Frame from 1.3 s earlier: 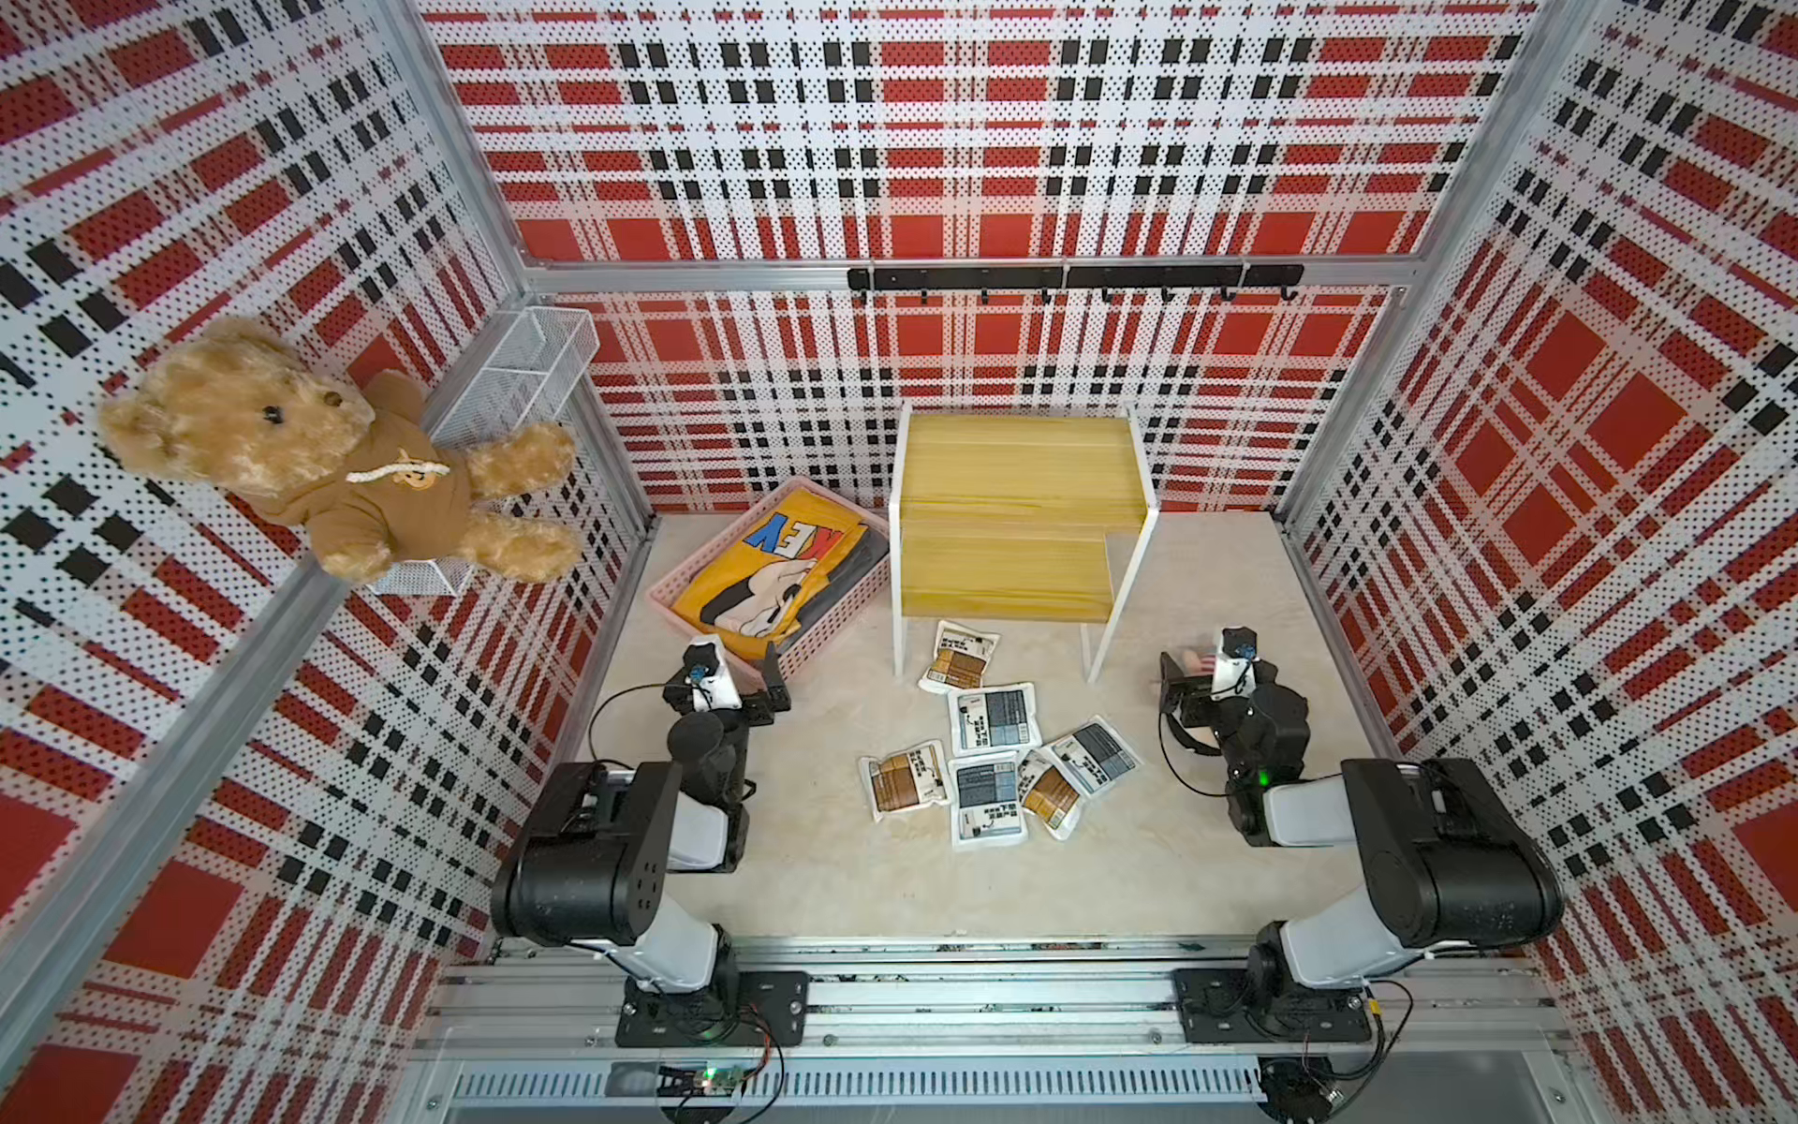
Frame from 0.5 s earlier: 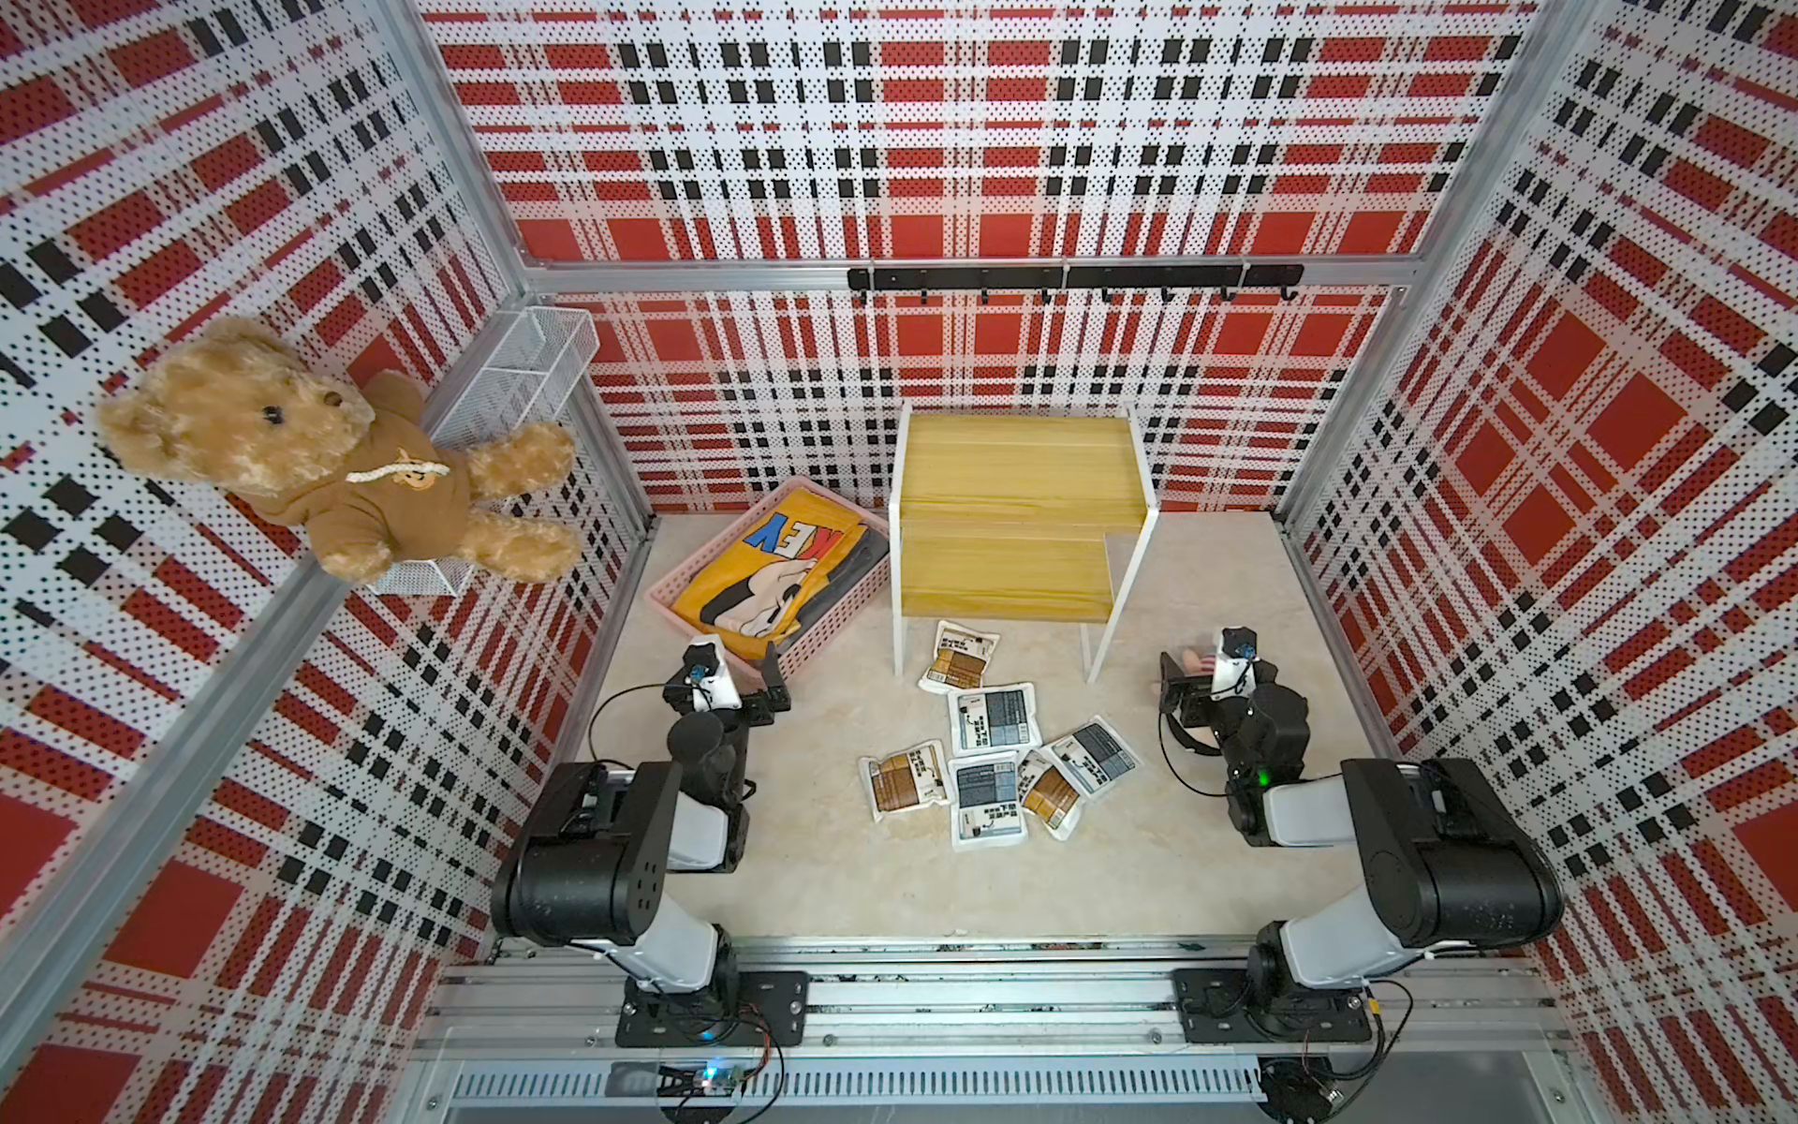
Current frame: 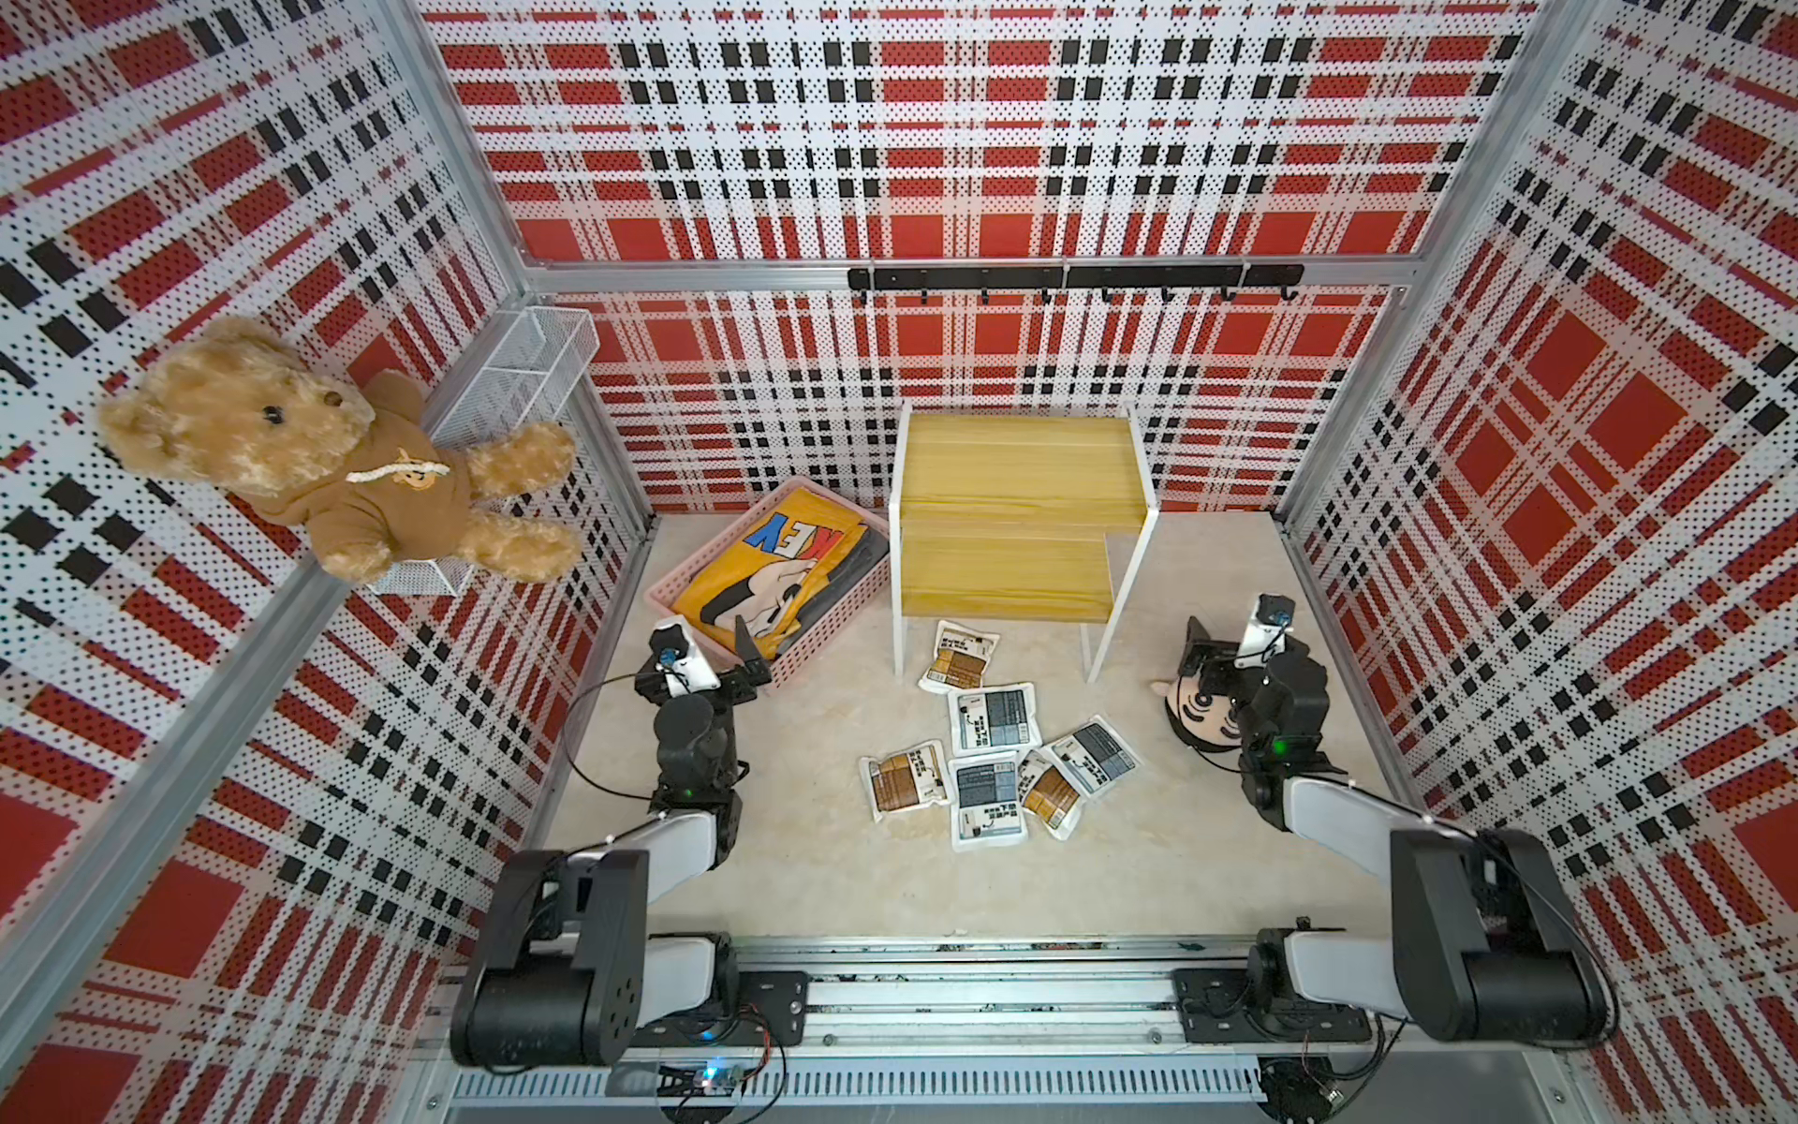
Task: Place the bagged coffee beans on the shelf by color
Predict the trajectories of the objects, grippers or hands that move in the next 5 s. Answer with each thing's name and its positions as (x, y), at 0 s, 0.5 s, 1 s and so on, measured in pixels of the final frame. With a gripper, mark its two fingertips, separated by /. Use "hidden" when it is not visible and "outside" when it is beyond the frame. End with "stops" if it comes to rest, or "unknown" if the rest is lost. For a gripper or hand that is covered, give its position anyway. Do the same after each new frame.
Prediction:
grey-label coffee bag: (1090, 753) (1090, 753) (1090, 753) (1090, 753) (1090, 753) (1090, 753) (1093, 752) (1101, 750) (1091, 723) (1046, 658) (984, 545)
robot's left gripper: (666, 641)/(741, 620) (676, 609)/(745, 574) (852, 681)/(916, 684) (910, 717)/(973, 731) (908, 708)/(972, 721) (906, 708)/(970, 720) (900, 710)/(964, 721) (898, 713)/(961, 723) (882, 700)/(939, 700) (893, 686)/(934, 684) (853, 631)/(889, 628)
robot's right gripper: (1193, 620)/(1265, 627) (1207, 606)/(1272, 632) (1150, 704)/(1194, 746) (1105, 771)/(1135, 821) (1104, 768)/(1122, 804) (1103, 766)/(1117, 795) (1106, 768)/(1113, 783) (1118, 764)/(1119, 767) (1117, 723)/(1119, 727) (1068, 673)/(1070, 675) (1020, 517)/(1023, 518)

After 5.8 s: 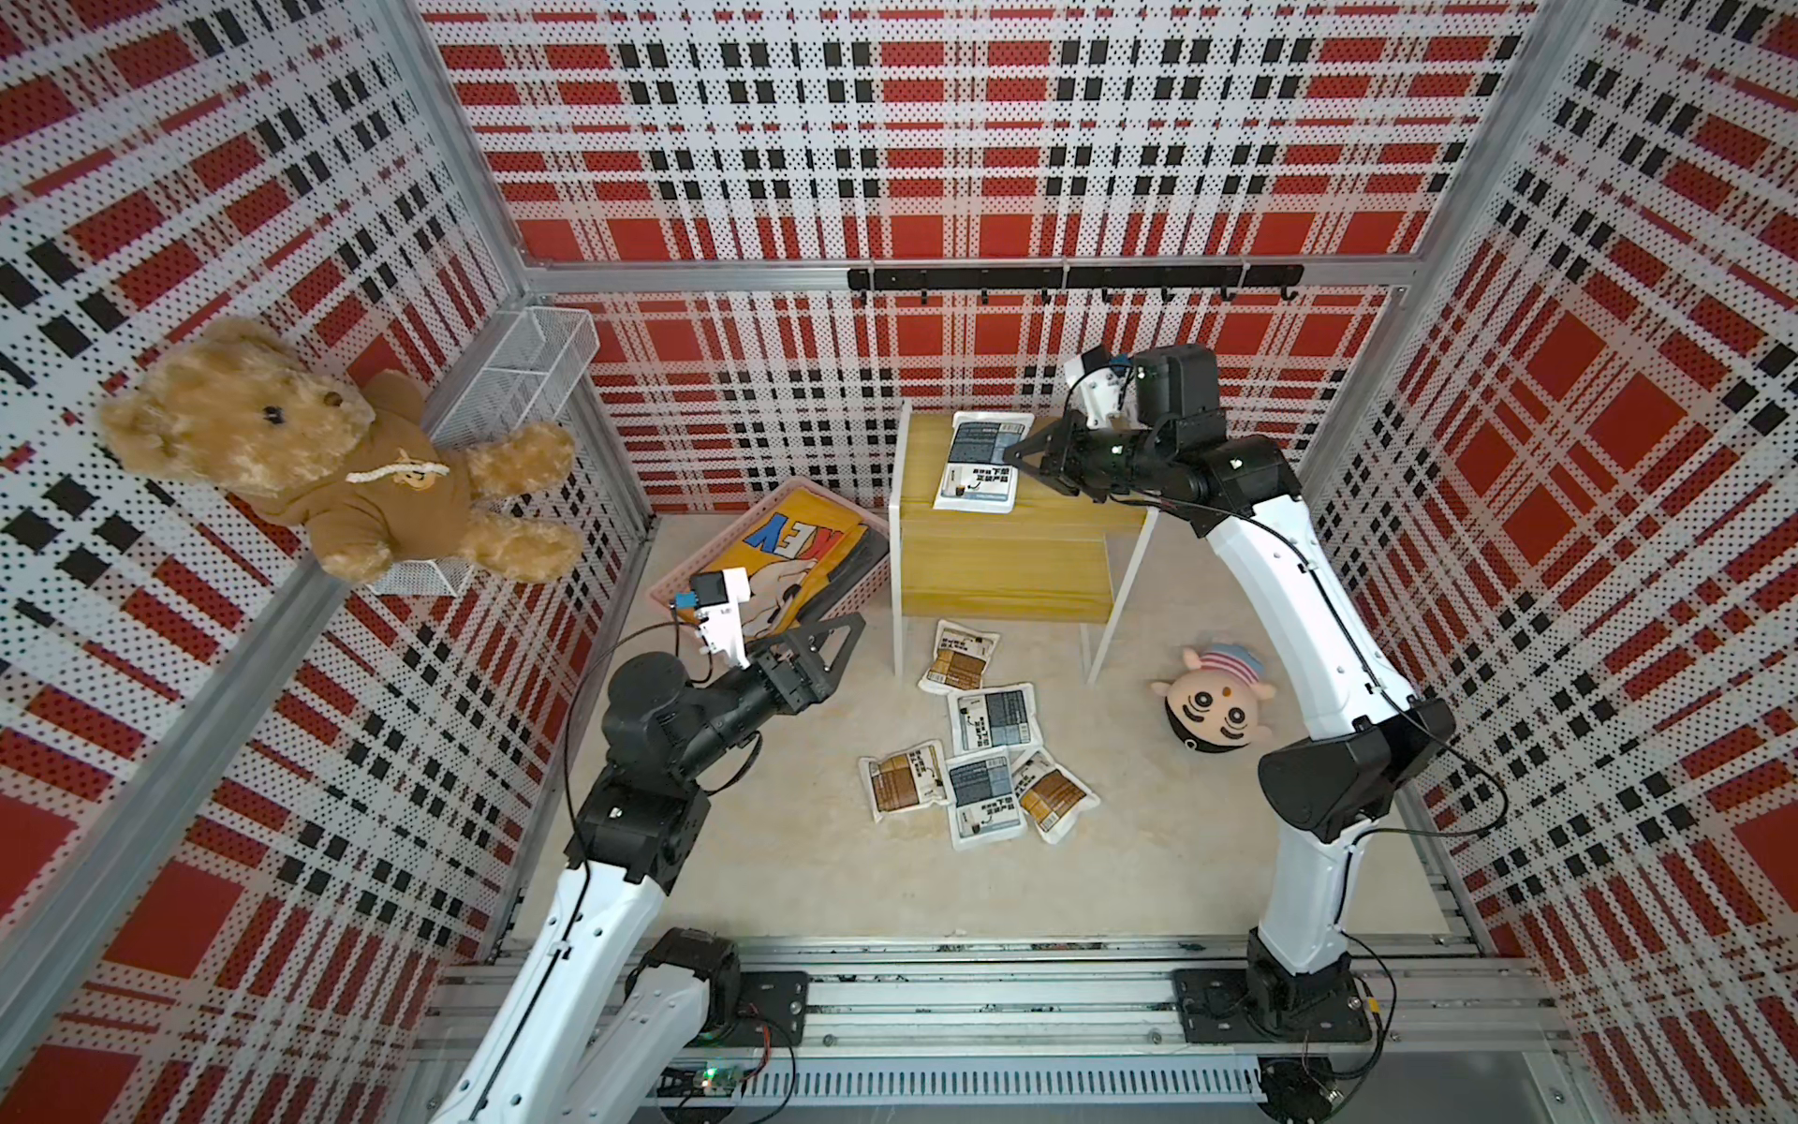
robot's left gripper: (825, 629)/(861, 620) (825, 634)/(860, 625) (824, 642)/(860, 631) (822, 644)/(858, 633) (822, 645)/(858, 634) (821, 645)/(857, 634) (851, 690)/(890, 682) (886, 770)/(934, 756) (890, 789)/(940, 769) stops
robot's right gripper: (1006, 455)/(1009, 457) (987, 462)/(989, 464) (973, 456)/(987, 468) (964, 436)/(985, 457) (960, 423)/(998, 455) (944, 440)/(991, 460) (977, 627)/(1021, 629) (1018, 780)/(1056, 781) (1018, 797)/(1056, 798) (1022, 806)/(1054, 805) (1012, 814)/(1040, 814)

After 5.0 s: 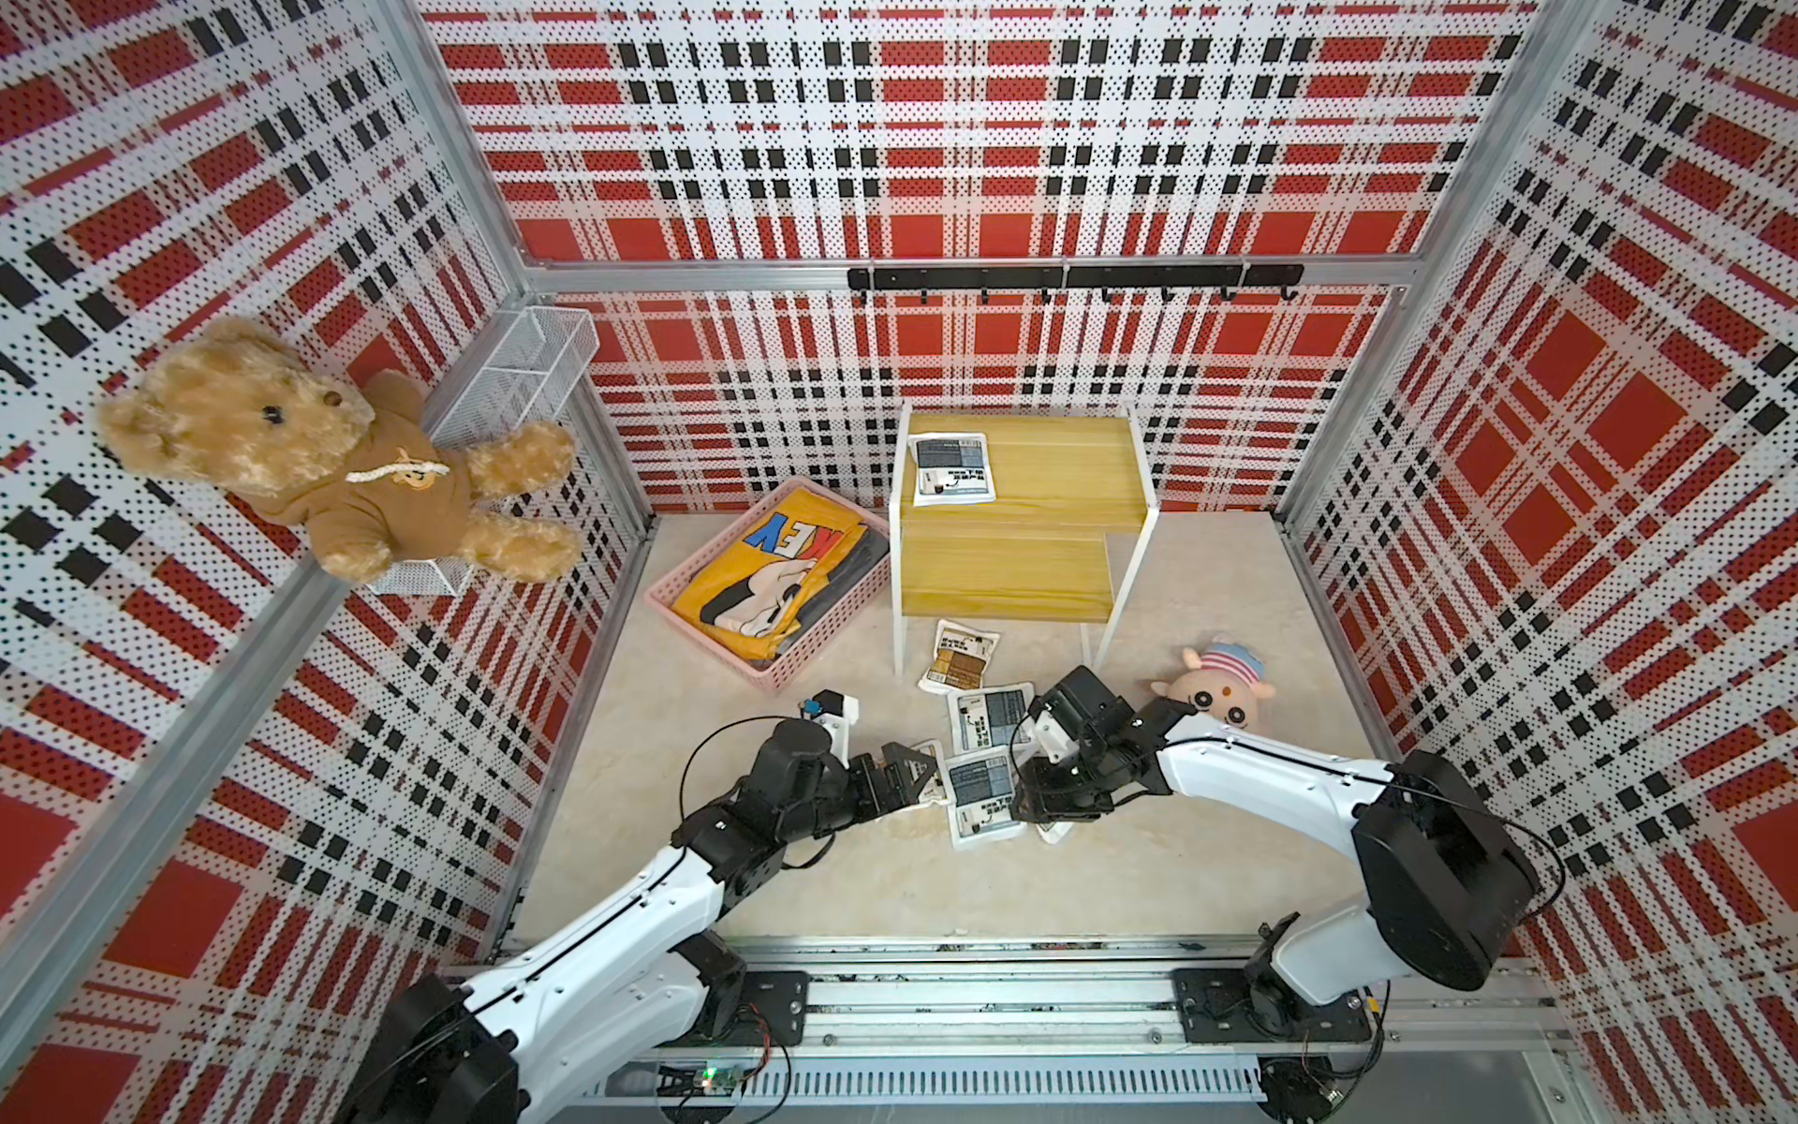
grey-label coffee bag: (983, 795) (980, 795) (978, 795) (974, 795) (972, 794) (978, 770) (992, 714) (1010, 596) (1028, 478) stops
robot's left gripper: (885, 785)/(935, 765) (884, 782)/(934, 761) (883, 778)/(932, 757) (876, 774)/(926, 753) (874, 774)/(923, 753) (873, 773)/(921, 752) (872, 740)/(919, 726) (852, 674)/(896, 671) stops
robot's right gripper: (1012, 814)/(1040, 814) (1007, 821)/(1034, 820) (1003, 825)/(1028, 825) (996, 827)/(1017, 826) (999, 825)/(1007, 825) (1007, 811)/(1010, 811) (1010, 752)/(1013, 751) (1024, 641)/(1028, 640) (1039, 520)/(1043, 520) (1057, 505)/(1060, 505) (1057, 496)/(1066, 497)

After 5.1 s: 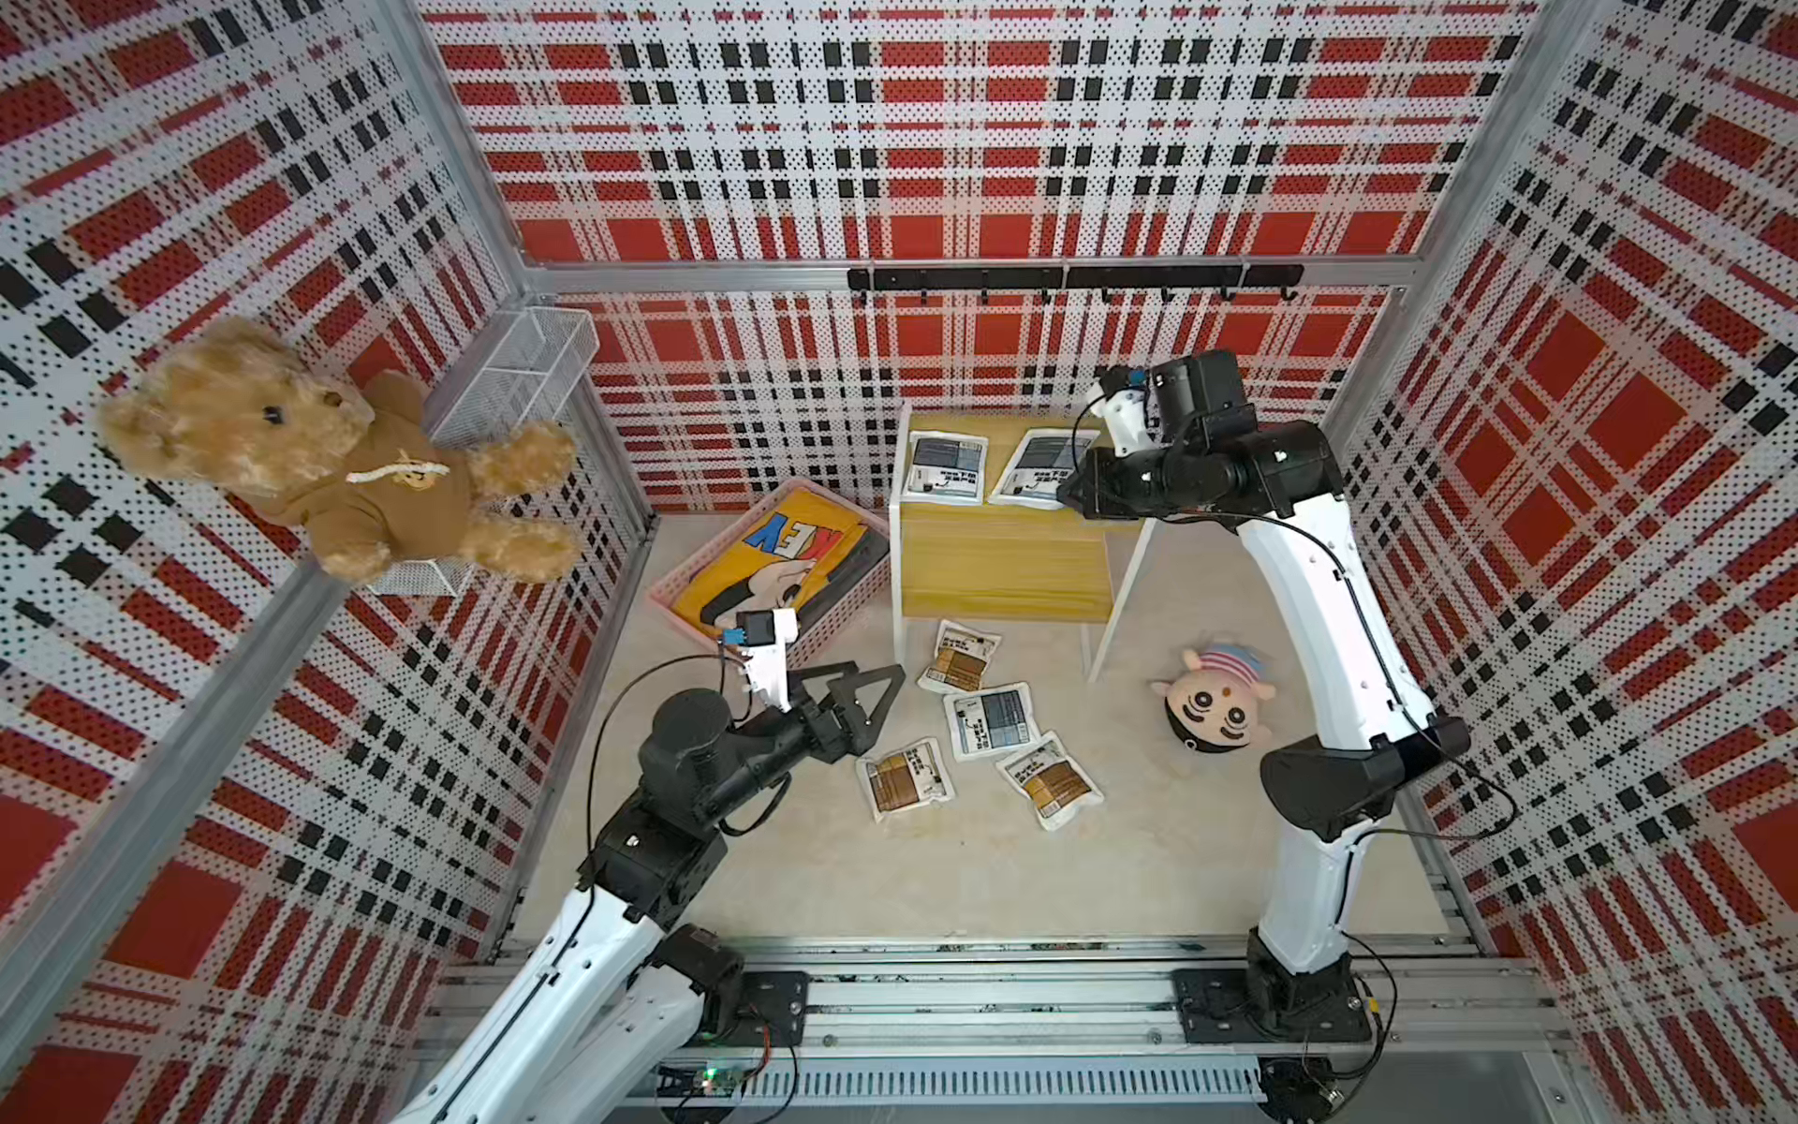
robot's left gripper: (855, 666)/(902, 672) (852, 665)/(898, 670) (850, 664)/(897, 668) (855, 678)/(901, 679) (874, 735)/(926, 728) (892, 739)/(947, 732) (924, 709)/(967, 707) (936, 720)/(969, 719) (942, 716)/(963, 715) stops
robot's right gripper: (1060, 493)/(1070, 493) (1050, 491)/(1059, 492) (1053, 483)/(1084, 487) (1038, 551)/(1073, 547) (1051, 732)/(1086, 735) (1042, 737)/(1077, 741) (1029, 731)/(1063, 734) stops

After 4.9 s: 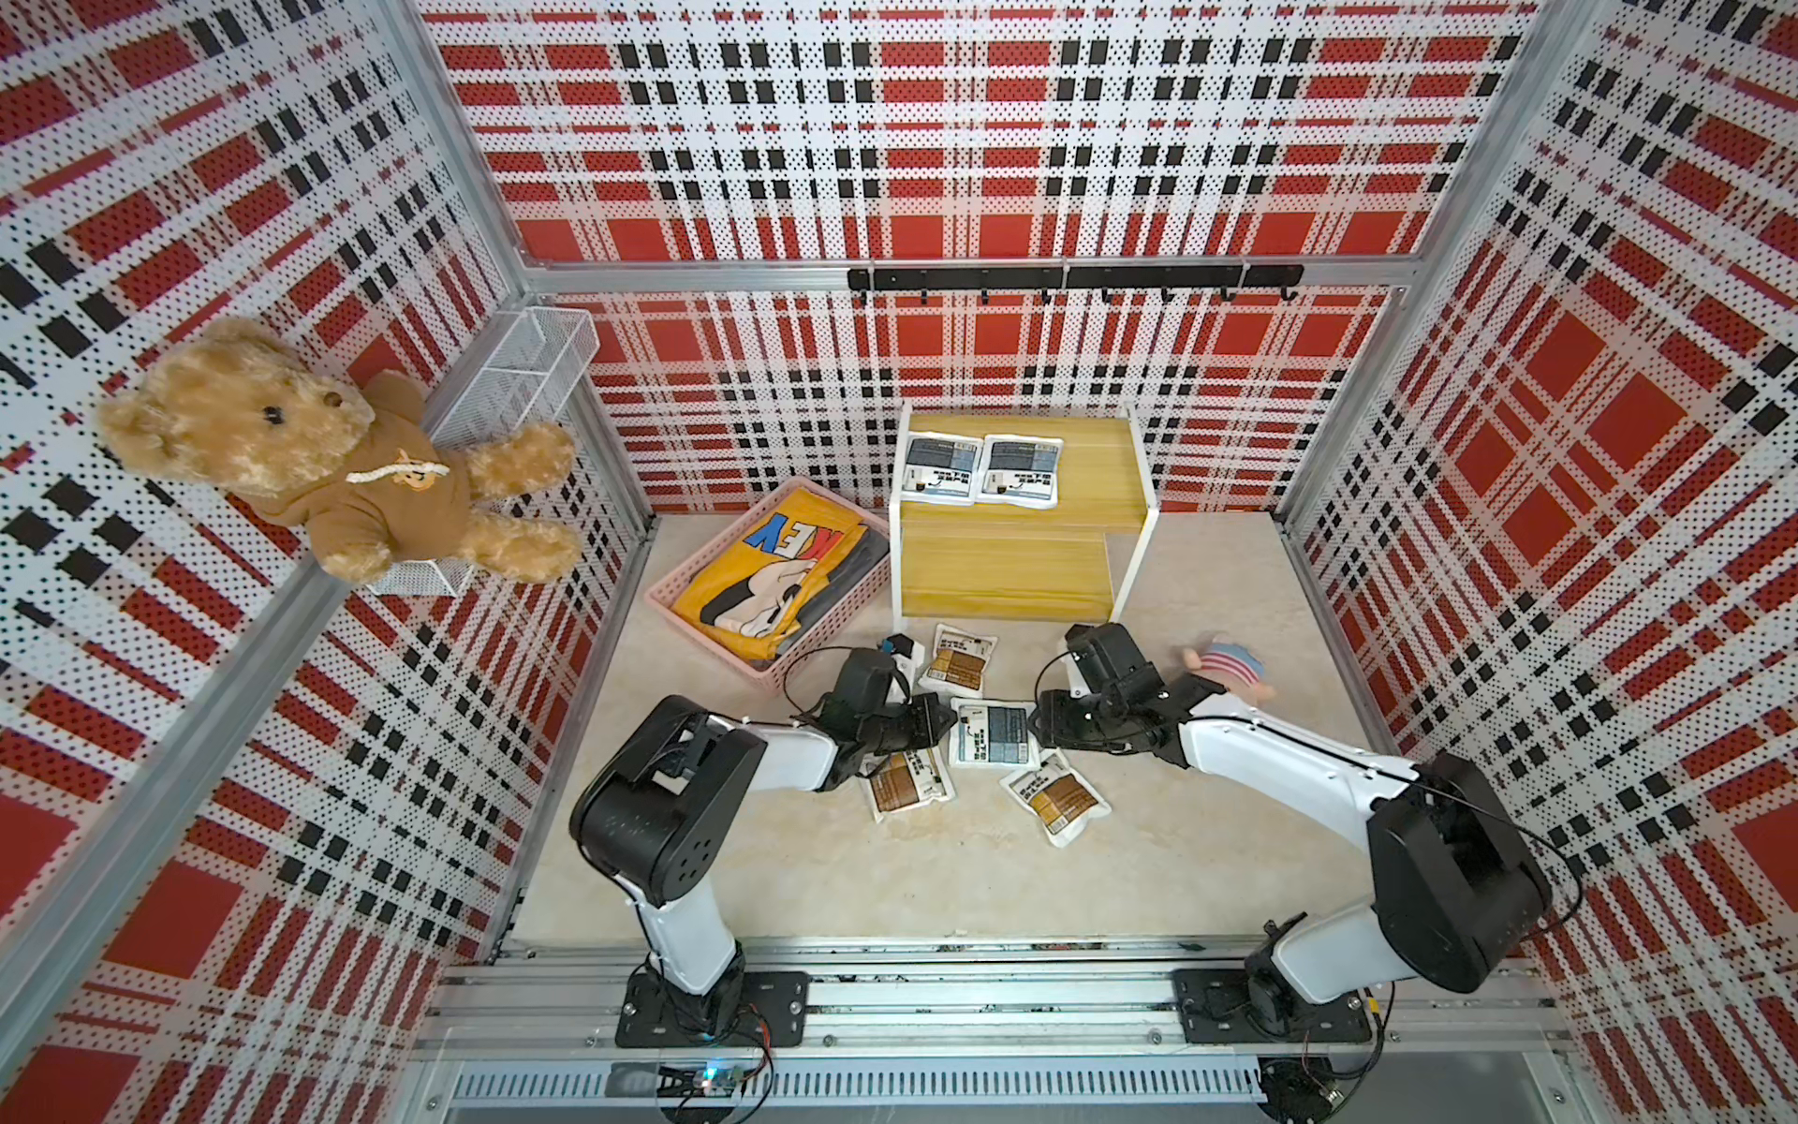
grey-label coffee bag: (992, 733) (973, 713) (957, 700) (955, 680) (955, 658) (916, 608) (903, 589) (919, 599) (915, 603) (929, 598) (954, 589)
robot's left gripper: (954, 719)/(957, 718) (958, 704)/(960, 703) (938, 684)/(940, 684) (923, 666)/(924, 667) (923, 643)/(924, 644) (879, 599)/(879, 600) (869, 583)/(869, 584) (876, 610)/(877, 611) (853, 622)/(853, 623) (862, 627)/(862, 628) (873, 622)/(876, 627)
robot's right gripper: (1028, 724)/(1059, 726) (1020, 730)/(1067, 716) (1014, 737)/(1057, 721) (1008, 726)/(1047, 705) (1022, 696)/(1054, 679) (1018, 658)/(1005, 684) (963, 623)/(936, 657) (953, 601)/(921, 634) (961, 600)/(940, 623) (952, 600)/(944, 610) (977, 576)/(976, 580)

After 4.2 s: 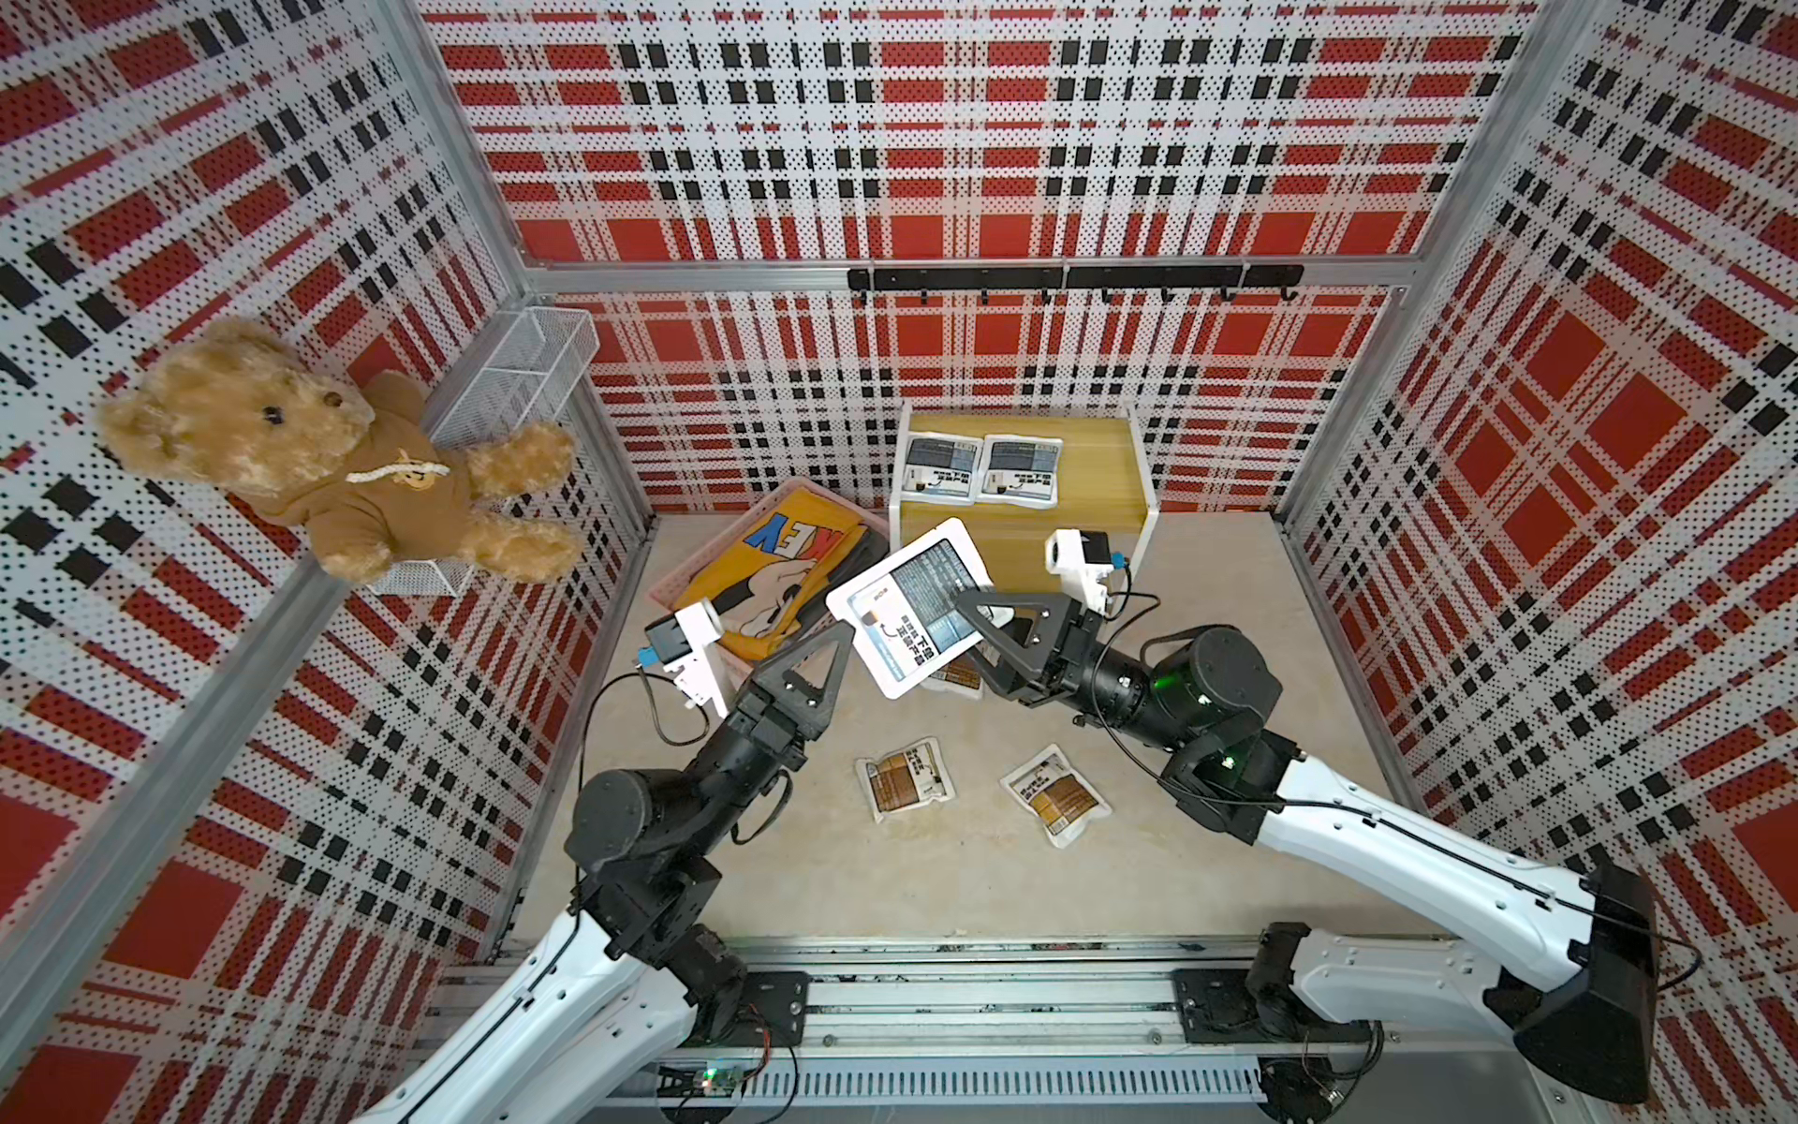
grey-label coffee bag: (913, 604) (937, 595) (962, 585) (986, 576) (978, 589) (971, 595) (966, 579) (989, 553) (1061, 469) (1089, 456) (1115, 448)
robot's left gripper: (853, 622)/(853, 623) (864, 626)/(864, 627) (877, 608)/(885, 618) (908, 575)/(916, 585) (939, 599)/(940, 602) (940, 599)/(941, 600) (937, 586)/(936, 587) (937, 584)/(937, 586) (872, 582)/(880, 585) (868, 611)/(887, 612) (872, 616)/(892, 616)
robot's right gripper: (958, 602)/(942, 621) (949, 602)/(945, 608) (1007, 541)/(1006, 546) (993, 566)/(994, 570) (974, 586)/(976, 593) (994, 594)/(995, 604) (1005, 584)/(1003, 589) (1008, 579)/(1008, 580) (1112, 445)/(1113, 447) (1115, 450)/(1118, 452) (1138, 447)/(1140, 450)

